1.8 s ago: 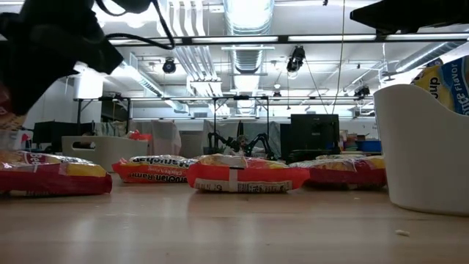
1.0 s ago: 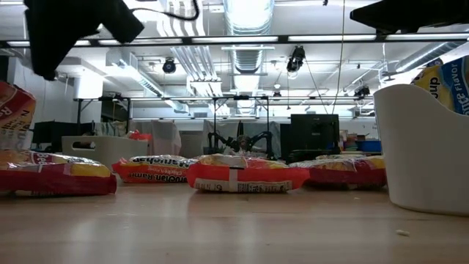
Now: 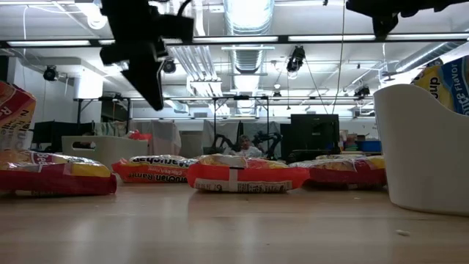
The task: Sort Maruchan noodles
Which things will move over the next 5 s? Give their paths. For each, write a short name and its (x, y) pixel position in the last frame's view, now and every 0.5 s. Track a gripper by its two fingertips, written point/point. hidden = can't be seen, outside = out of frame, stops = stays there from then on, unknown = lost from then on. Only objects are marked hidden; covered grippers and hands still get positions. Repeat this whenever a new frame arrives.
orange chicken ramen packet: (157, 169) (157, 169) (157, 169) (156, 169) (159, 169) (169, 165) (165, 156) (144, 125) (122, 93) (110, 104) (105, 127)
robot's left gripper: (160, 107)/(159, 108) (164, 120)/(165, 120) (147, 134)/(165, 132) (147, 150)/(162, 149) (146, 163)/(160, 162) (150, 169)/(161, 168) (169, 154)/(170, 154) (153, 86)/(153, 86) (124, 69)/(124, 70) (109, 92)/(109, 92) (108, 119)/(108, 119)
robot's right gripper: (348, 0)/(346, 3) (340, 11)/(338, 13) (343, 19)/(341, 20) stops

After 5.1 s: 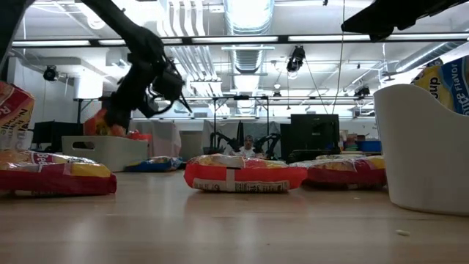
orange chicken ramen packet: (104, 132) (100, 136) (98, 138) stops
robot's left gripper: (109, 123)/(109, 124) (123, 126)/(123, 130) (138, 118)/(140, 123) (184, 99)/(188, 100) (215, 86)/(215, 86) (216, 86)/(215, 86) (206, 56)/(206, 56) (194, 71)/(194, 70) (194, 64)/(195, 62) stops
robot's right gripper: (344, 23)/(343, 25) (344, 23)/(343, 25) (344, 23)/(343, 25) (344, 23)/(343, 25) (336, 47)/(336, 49) (343, 81)/(344, 83) (367, 126)/(369, 127) (343, 124)/(346, 125) (311, 107)/(314, 111) (312, 115)/(315, 118) (328, 168)/(328, 168)

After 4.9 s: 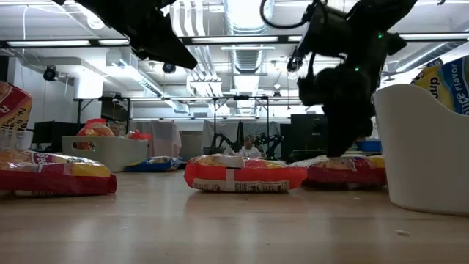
dark red beef ramen packet: (340, 172) (317, 169) (316, 169) (316, 169) (316, 169) (315, 168) (309, 165) (296, 161) (292, 161) (291, 123) (287, 95)
blue soy sauce ramen packet: (378, 168) (378, 168) (378, 168) (378, 168) (378, 168) (378, 168) (377, 168) (368, 169) (360, 169) stops
robot's left gripper: (193, 65)/(194, 63) (194, 64)/(195, 62) (198, 71)/(199, 68) (228, 88)/(230, 86) (259, 121)/(261, 121) (275, 147)/(278, 149) (266, 164)/(269, 166) (264, 165)/(267, 168) (267, 161)/(270, 163) (254, 108)/(256, 109) (242, 42)/(243, 36)
robot's right gripper: (330, 162)/(330, 163) (272, 153)/(272, 153) (291, 127)/(291, 127) (326, 134)/(326, 135) (324, 132)/(333, 140) (323, 142)/(337, 153) (310, 148)/(327, 163) (289, 157)/(306, 174) (290, 160)/(297, 168) (292, 111)/(292, 114) (289, 77)/(289, 79)

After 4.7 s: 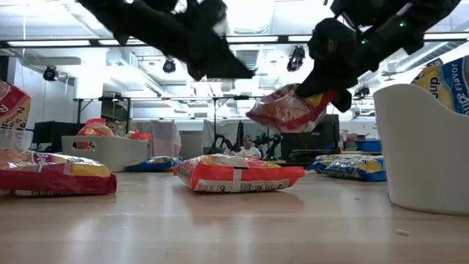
dark red beef ramen packet: (290, 108) (285, 87) (280, 66) (281, 63) (284, 65) (283, 48) (234, 6) (101, 0) (42, 23) (8, 52) (4, 79)
robot's left gripper: (250, 76)/(252, 74) (237, 49)/(239, 40) (233, 75)/(240, 60) (266, 56)/(269, 36) (264, 55)/(265, 48) (261, 38)/(262, 34) (224, 1)/outside outside (42, 6)/(45, 4) outside outside
robot's right gripper: (294, 98)/(294, 100) (288, 72)/(288, 73) (283, 56)/(282, 57) (282, 53)/(282, 54) (282, 52)/(282, 55) (300, 20)/(297, 28) (321, 7)/(317, 17) (319, 15)/(315, 24) (316, 25)/(313, 33) stops

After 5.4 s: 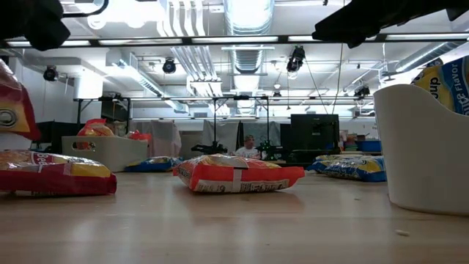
dark red beef ramen packet: (0, 101) hidden hidden (1, 120) stops
robot's left gripper: outside outside outside outside outside outside (113, 50)/(118, 38) (217, 37)/(217, 37) (172, 34)/(172, 34) (146, 37)/(146, 37) (134, 25)/(134, 25)
robot's right gripper: (315, 26)/(312, 34) (315, 27)/(312, 34) (315, 27)/(312, 35) (315, 27)/(312, 34) (314, 23)/(311, 31) (314, 23)/(311, 30) (314, 26)/(311, 32) (315, 26)/(310, 31) (315, 32)/(309, 37) (314, 42)/(311, 50) (329, 44)/(325, 55)

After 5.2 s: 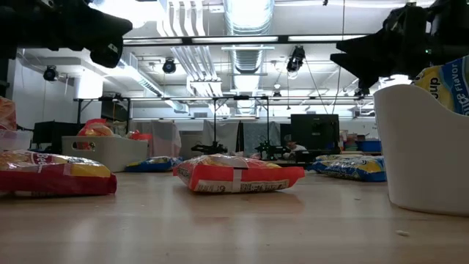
robot's left gripper: (130, 24)/(130, 24) (108, 14)/(108, 14) (98, 20)/(98, 20) (100, 31)/(100, 31) (100, 32)/(100, 32) (100, 32)/(100, 32) (105, 36)/(105, 36) (105, 37)/(105, 37) (110, 41)/(110, 41) stops
robot's right gripper: (336, 45)/(331, 55) (337, 46)/(332, 56) (338, 45)/(333, 56) (337, 49)/(332, 61) (334, 54)/(331, 66) (360, 143)/(373, 150) (354, 124)/(369, 130) (358, 132)/(372, 136) (354, 146)/(368, 150) (348, 149)/(362, 153) (350, 166)/(365, 170)

